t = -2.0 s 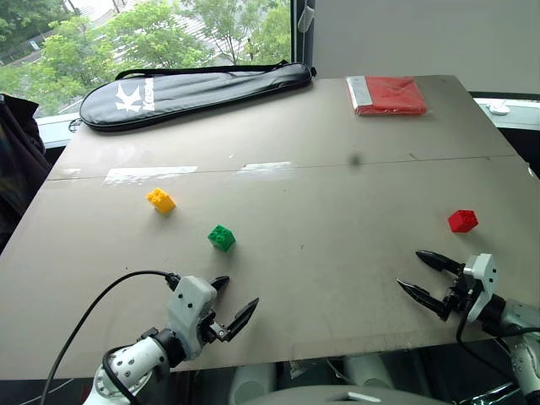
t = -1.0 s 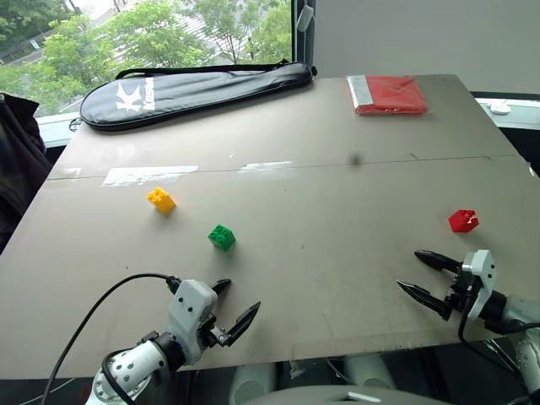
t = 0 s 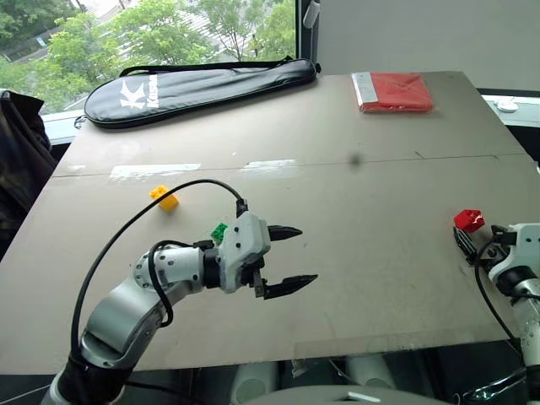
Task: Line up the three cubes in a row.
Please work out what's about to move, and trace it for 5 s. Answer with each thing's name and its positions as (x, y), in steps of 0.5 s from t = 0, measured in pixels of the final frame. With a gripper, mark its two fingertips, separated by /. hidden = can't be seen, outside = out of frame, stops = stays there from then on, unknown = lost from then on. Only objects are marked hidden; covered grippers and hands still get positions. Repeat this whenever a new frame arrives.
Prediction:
red cube: (468, 221) (462, 217) (379, 225) (383, 225) (387, 224) (382, 224) (376, 225) (376, 225) (377, 225) (379, 225) (383, 226)
green cube: (224, 235) (222, 237) (222, 236) (221, 236) (220, 236) (220, 236) (220, 236) (221, 236) (222, 235) (231, 232) (283, 230)
left gripper: (303, 232)/(318, 276) (304, 226)/(320, 271) (299, 230)/(315, 274) (294, 228)/(310, 272) (290, 226)/(306, 269) (286, 229)/(302, 270) (281, 231)/(298, 272) (211, 214)/(246, 237) (212, 224)/(246, 242) (225, 229)/(247, 238) (278, 226)/(293, 239)
right gripper: (453, 227)/(492, 225) (452, 218)/(474, 214) (366, 225)/(388, 221) (363, 224)/(393, 220) (359, 223)/(398, 220) (355, 223)/(393, 218) (352, 223)/(386, 216) (360, 246)/(384, 219) (360, 272)/(375, 234) (358, 280)/(374, 238) (370, 277)/(390, 240)

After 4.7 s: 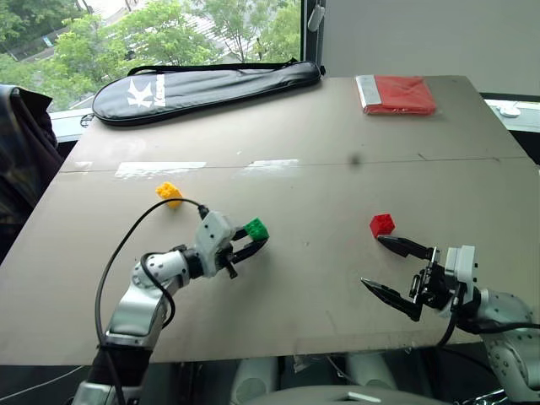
green cube: (256, 230) (301, 229) (339, 228) (339, 228) (337, 230) (340, 230) stops
yellow cube: (169, 195) (170, 194) (171, 193) (169, 195) (166, 196) (170, 194) (171, 193) (171, 193) (208, 204) (274, 221) (302, 227)
left gripper: (250, 228)/(267, 239) (298, 225)/(309, 240) (337, 222)/(344, 240) (334, 217)/(340, 241) (293, 215)/(305, 244) (213, 213)/(241, 229) (154, 194)/(188, 195) (165, 186)/(191, 187) (213, 195)/(229, 202) (288, 214)/(293, 228) (318, 224)/(319, 239)
right gripper: (360, 278)/(376, 237) (376, 276)/(399, 241) (389, 273)/(418, 244) (388, 272)/(417, 243) (375, 270)/(399, 236) (355, 267)/(372, 227) (347, 268)/(362, 225) (347, 269)/(364, 228) (349, 273)/(366, 231) (355, 280)/(372, 239) (362, 284)/(382, 245)

